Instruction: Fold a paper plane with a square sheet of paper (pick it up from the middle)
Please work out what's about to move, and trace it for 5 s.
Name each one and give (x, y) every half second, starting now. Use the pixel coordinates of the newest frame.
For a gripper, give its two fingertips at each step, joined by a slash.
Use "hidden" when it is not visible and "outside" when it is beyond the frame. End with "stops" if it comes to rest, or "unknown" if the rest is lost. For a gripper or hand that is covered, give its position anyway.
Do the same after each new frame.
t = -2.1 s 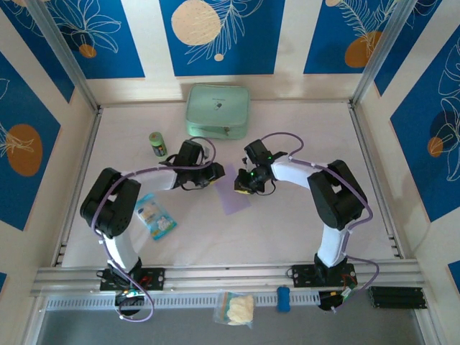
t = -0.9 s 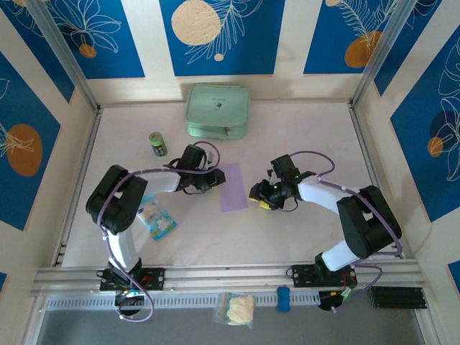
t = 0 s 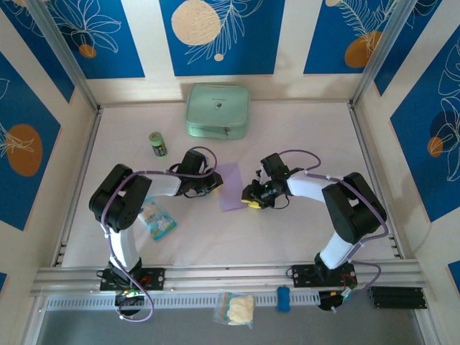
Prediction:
robot's left gripper: (220, 185)/(222, 184) (220, 185)/(222, 184) (220, 183)/(223, 181) (215, 176)/(218, 175) stops
robot's right gripper: (244, 200)/(250, 203) (242, 199)/(246, 201) (245, 200)/(245, 200) (244, 200)/(244, 200) (234, 193)/(234, 193) (228, 191)/(228, 191) stops

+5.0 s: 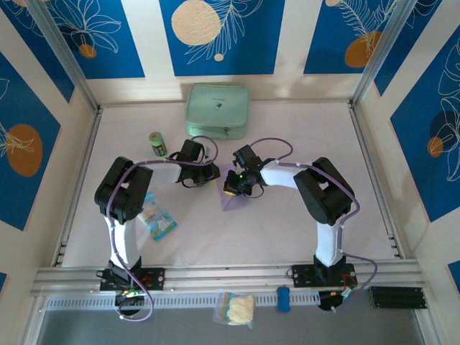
robot's left gripper: (218, 177)/(220, 176) (218, 177)/(220, 176) (218, 177)/(220, 176) (218, 177)/(220, 176) (218, 177)/(220, 176) (218, 177)/(220, 176) (208, 165)/(214, 162) (207, 178)/(211, 176) (221, 190)/(222, 190) stops

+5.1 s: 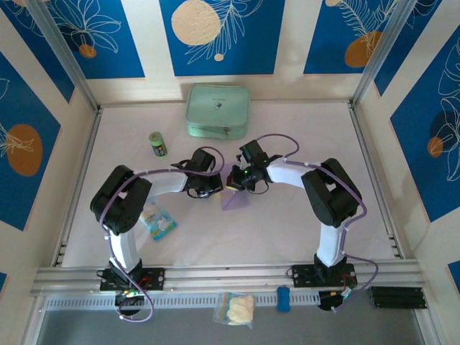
robot's left gripper: (221, 190)/(221, 190) (220, 190)/(220, 190) (220, 187)/(220, 187) (226, 199)/(226, 199) (226, 201)/(226, 201) (222, 203)/(222, 203) (227, 198)/(228, 198) (230, 202)/(230, 202) (229, 203)/(229, 203) (226, 204)/(227, 204) (218, 211)/(218, 211)

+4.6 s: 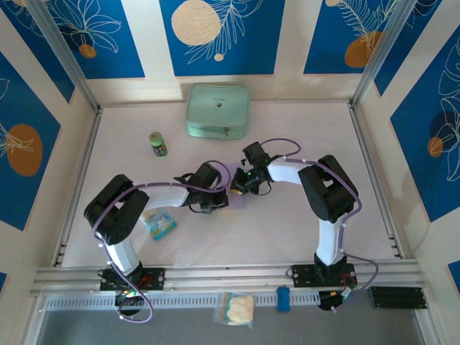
robot's left gripper: (226, 205)/(226, 204) (215, 212)/(215, 212) (223, 202)/(223, 202) (222, 203)/(223, 203) (223, 203)/(223, 203) (223, 204)/(223, 203) (223, 204)/(223, 204) (223, 205)/(223, 205) (224, 203)/(224, 203) (228, 201)/(229, 201) (225, 206)/(225, 206)
robot's right gripper: (234, 191)/(234, 191) (234, 191)/(234, 191) (234, 191)/(234, 191) (234, 189)/(234, 189) (230, 196)/(230, 196) (232, 197)/(232, 197) (248, 182)/(248, 182) (239, 181)/(239, 181) (235, 191)/(235, 191) stops

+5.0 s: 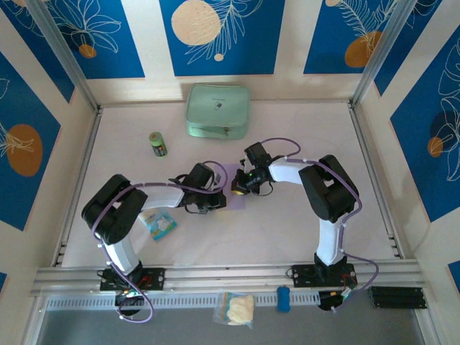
robot's left gripper: (225, 206)/(225, 206) (217, 213)/(217, 213) (225, 198)/(225, 198) (223, 199)/(224, 199) (223, 200)/(223, 200) (224, 195)/(228, 194) (224, 185)/(226, 184) (221, 189)/(222, 188) stops
robot's right gripper: (234, 191)/(234, 191) (234, 191)/(234, 191) (234, 190)/(234, 190) (232, 187)/(232, 187) (237, 188)/(237, 188) (250, 173)/(253, 174) (240, 185)/(247, 190) (236, 187)/(241, 190) (235, 188)/(239, 191) (229, 186)/(233, 189) (231, 187)/(231, 187)

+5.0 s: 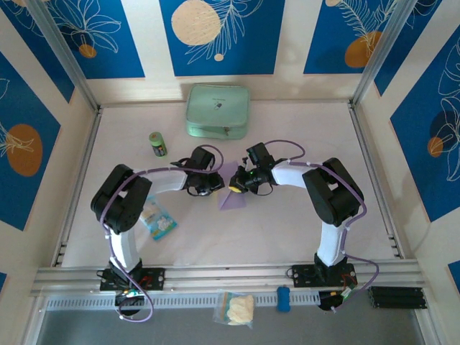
purple folded paper: (229, 185) (222, 167) (220, 163) (219, 163) (216, 161) (208, 160) (204, 165) (211, 185) (217, 190) stops
robot's left gripper: (219, 188)/(222, 186) (196, 176)/(212, 165) (208, 179)/(219, 167) (212, 175)/(218, 168) (216, 170)/(218, 168) (214, 168)/(214, 168) (201, 173)/(202, 173) (208, 188)/(213, 189) (213, 185)/(229, 182) (181, 181)/(199, 170) (178, 183)/(196, 172)
robot's right gripper: (231, 187)/(231, 187) (226, 169)/(226, 169) (224, 164)/(224, 164) (224, 163)/(224, 163) (224, 164)/(224, 164) (241, 157)/(249, 164) (270, 155)/(285, 163) (288, 161)/(301, 170) (269, 169)/(283, 176) (219, 185)/(228, 186) (219, 195)/(227, 194)

